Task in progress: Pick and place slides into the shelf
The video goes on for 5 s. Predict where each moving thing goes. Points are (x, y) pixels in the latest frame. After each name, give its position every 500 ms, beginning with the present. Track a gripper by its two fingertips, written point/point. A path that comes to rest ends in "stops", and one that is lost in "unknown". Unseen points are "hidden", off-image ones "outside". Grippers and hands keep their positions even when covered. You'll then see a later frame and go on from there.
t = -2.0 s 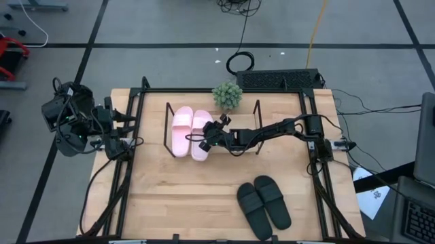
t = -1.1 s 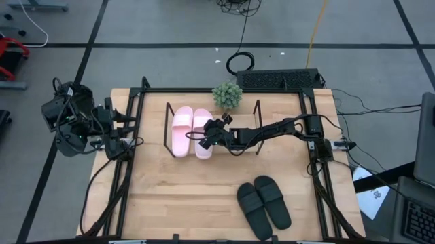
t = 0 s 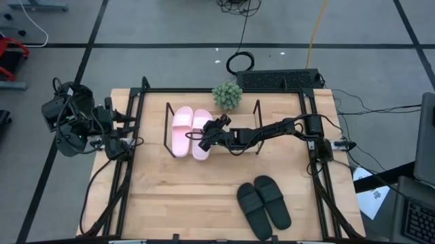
robot's left gripper: (141, 120)/(142, 128) (141, 123)/(142, 130) (141, 123)/(142, 130) (141, 123)/(142, 131) (145, 132)/(145, 140) (159, 149)/(161, 156) (186, 162)/(188, 169) (220, 189)/(222, 197) (243, 213)/(244, 221) (261, 215)/(264, 223) (262, 218)/(266, 224)
robot's right gripper: (201, 129)/(208, 121) (201, 129)/(208, 121) (199, 129)/(206, 121) (196, 130)/(203, 122) (204, 150)/(206, 138) (231, 159)/(231, 145) (250, 166)/(249, 152) (267, 182)/(262, 167) (280, 182)/(273, 166) (288, 187)/(279, 171) (301, 184)/(290, 169)

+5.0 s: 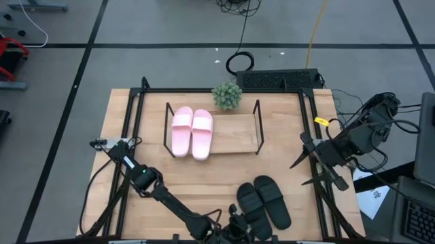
robot's left gripper: (262, 218)/(266, 224) (255, 217)/(259, 223) (253, 216)/(257, 220) (251, 215)/(255, 220) (253, 219)/(257, 224) (256, 215)/(261, 219) (251, 216)/(255, 220) (244, 213)/(248, 217) (245, 209)/(250, 213) (243, 208)/(246, 210) (246, 207)/(246, 207)

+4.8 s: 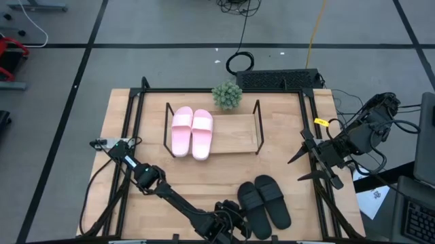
black slide: (254, 210) (249, 208) (243, 206) (241, 203) (244, 198) stops
robot's left gripper: (244, 208)/(245, 208) (245, 203)/(245, 203) (238, 204)/(238, 204) (236, 195)/(236, 195) (237, 197)/(237, 197) (239, 206)/(239, 206) (243, 209)/(244, 209) (244, 212)/(244, 212) (237, 204)/(243, 208) (236, 195)/(243, 199) (232, 195)/(238, 198)
robot's right gripper: (297, 180)/(288, 164) (297, 180)/(288, 164) (288, 182)/(280, 167) (289, 182)/(281, 166) (290, 181)/(282, 166) (290, 181)/(282, 166) (290, 181)/(282, 166) (292, 179)/(284, 164) (293, 178)/(285, 163) (300, 171)/(292, 156) (303, 169)/(295, 153)

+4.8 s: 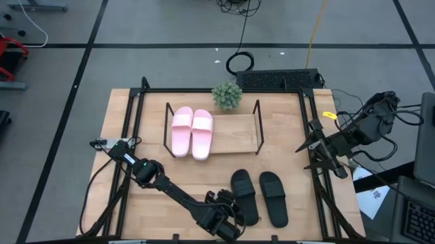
black slide: (245, 197) (245, 197) (244, 196) (244, 195) (244, 194) (243, 194) (244, 185) (241, 146) (233, 140) (226, 134) (224, 133)
robot's left gripper: (232, 196)/(238, 200) (232, 193)/(238, 196) (234, 193)/(240, 196) (234, 186)/(240, 189) (235, 182)/(239, 184) (239, 182)/(239, 182) (239, 175)/(239, 175) (233, 141)/(233, 141) (225, 133)/(225, 133) (218, 127)/(218, 127) (217, 125)/(217, 125)

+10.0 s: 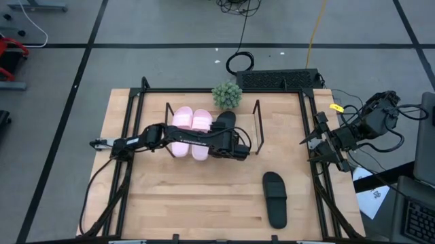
robot's left gripper: (213, 130)/(217, 130) (213, 132)/(217, 132) (219, 132)/(223, 133) (223, 157)/(227, 160) (217, 188)/(220, 191) (213, 198)/(217, 201) (213, 195)/(217, 198) stops
robot's right gripper: (306, 161)/(299, 146) (306, 161)/(299, 146) (306, 161)/(299, 146) (312, 185)/(300, 172) (304, 217)/(292, 206) (297, 225)/(289, 213) (286, 203)/(283, 191) (282, 200)/(279, 188) (278, 191)/(277, 180) (277, 184)/(277, 181) (266, 187)/(266, 187)

